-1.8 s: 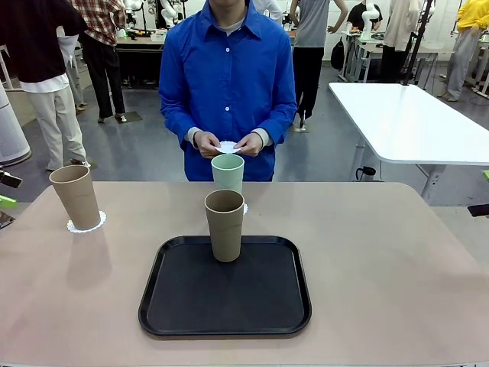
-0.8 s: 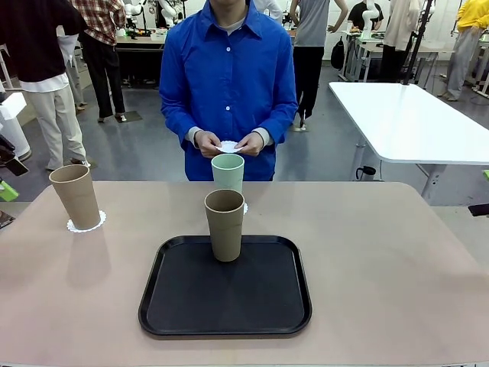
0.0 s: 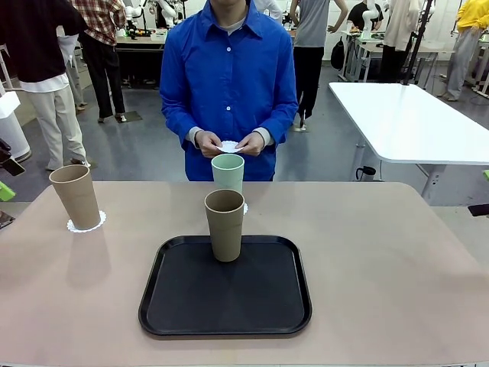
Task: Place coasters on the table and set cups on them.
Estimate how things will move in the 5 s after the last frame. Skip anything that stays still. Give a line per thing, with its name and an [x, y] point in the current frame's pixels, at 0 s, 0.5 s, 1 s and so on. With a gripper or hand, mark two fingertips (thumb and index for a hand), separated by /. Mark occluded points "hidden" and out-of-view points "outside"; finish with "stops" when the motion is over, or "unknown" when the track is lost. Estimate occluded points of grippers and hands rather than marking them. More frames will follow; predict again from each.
white lace coaster: [229, 147] [230, 147] [230, 148] [230, 148] [229, 148] [229, 148] [229, 149] [236, 151] [280, 167] [368, 212] [375, 217]
hand on the right: [236, 147]/[238, 151] [236, 147]/[239, 152] [237, 148]/[239, 152] [236, 148]/[239, 153] [236, 148]/[238, 153] [236, 148]/[238, 153] [237, 149]/[239, 154] [245, 151]/[246, 156] [289, 164]/[288, 168] [366, 200]/[375, 197] [355, 199]/[364, 199]
robot's left gripper: [10, 198]/[21, 175] [8, 182]/outside outside [1, 205]/outside outside outside outside stops

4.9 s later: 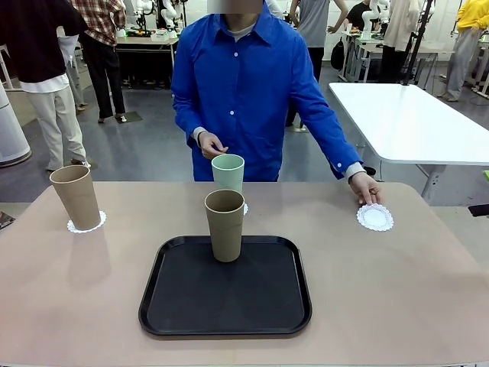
hand on the left: [226, 149]/[222, 154] [220, 150]/[219, 159] [214, 151]/[215, 163] [212, 153]/[214, 166] [210, 165]/[208, 176] [198, 183]/[192, 191] [186, 186]/[183, 194] [188, 185]/[185, 194] stops
hand on the right: [370, 204]/[380, 203] [295, 181]/[300, 187] [221, 157]/[219, 171] [206, 153]/[204, 169] [220, 165]/[221, 177] [255, 182]/[259, 191] [274, 185]/[279, 194] stops
robot's right gripper: [472, 211]/[486, 178] [472, 211]/[486, 178] [472, 211]/[486, 178] [472, 211]/[486, 178] [464, 202]/[474, 171] [403, 141]/[394, 134] [337, 182]/[328, 198] [321, 203]/[313, 221] [322, 196]/[314, 215] [301, 189]/[296, 208] [268, 173]/[265, 193]

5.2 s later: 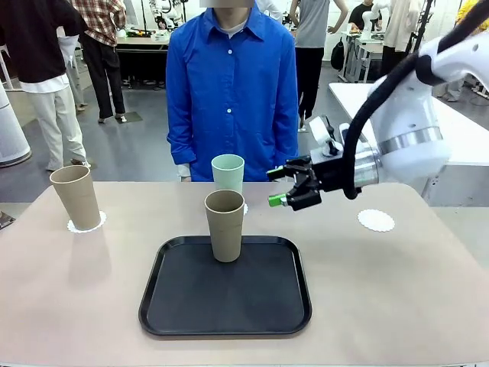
robot's right gripper: [268, 177]/[269, 200] [275, 200]/[279, 225] [274, 203]/[278, 227] [269, 200]/[272, 224] [262, 214]/[264, 239] [247, 222]/[250, 246] [245, 220]/[247, 242] [241, 220]/[243, 242] [234, 222]/[236, 244] [227, 223]/[230, 245] [217, 230]/[218, 242]

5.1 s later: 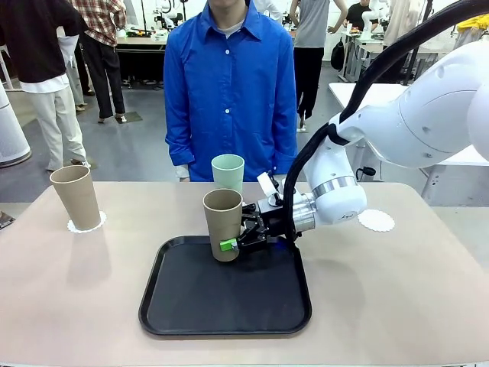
brown cup: [223, 224] [224, 216] [226, 176] [226, 149] [254, 132] [338, 111] [401, 104] [417, 104] [418, 104] [407, 122] [401, 141]
robot's right gripper: [216, 234]/[216, 240] [217, 229]/[218, 242] [220, 180]/[220, 196] [221, 157]/[218, 171] [230, 152]/[227, 166] [343, 114]/[337, 121] [396, 116]/[387, 122] [411, 114]/[400, 120] [410, 114]/[399, 120] [397, 128]/[392, 135] [394, 148]/[391, 157]

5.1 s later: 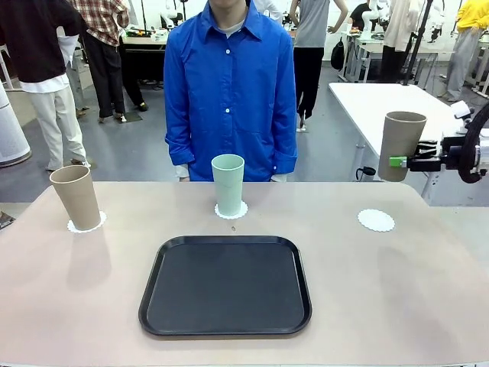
brown cup: [400, 145] [397, 158] [395, 161] [388, 178] [384, 185] [384, 189] [384, 193] [386, 195] stops
robot's right gripper: [391, 151]/[390, 161] [386, 163]/[388, 173] [385, 166]/[387, 176] [378, 182]/[381, 194] [374, 188]/[378, 200] [373, 193]/[377, 206] [374, 197]/[379, 210] [374, 197]/[380, 212] [375, 197]/[381, 212] [375, 197]/[382, 213] [380, 196]/[387, 211]

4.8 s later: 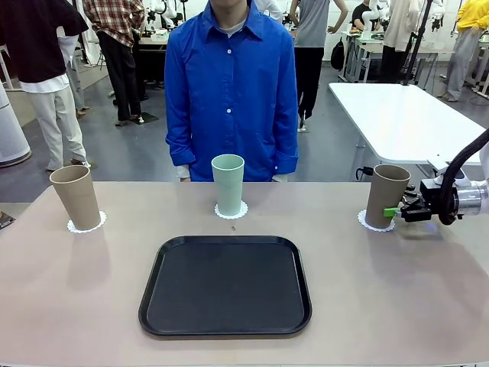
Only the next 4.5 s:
robot's right gripper: [377, 196]/[384, 212] [383, 197]/[390, 212] [385, 200]/[394, 215] [399, 198]/[409, 213] [437, 191]/[430, 199] [461, 185]/[441, 190] [466, 172]/[437, 173] [460, 171]/[424, 178] [463, 178]/[424, 189] [465, 176]/[426, 187]

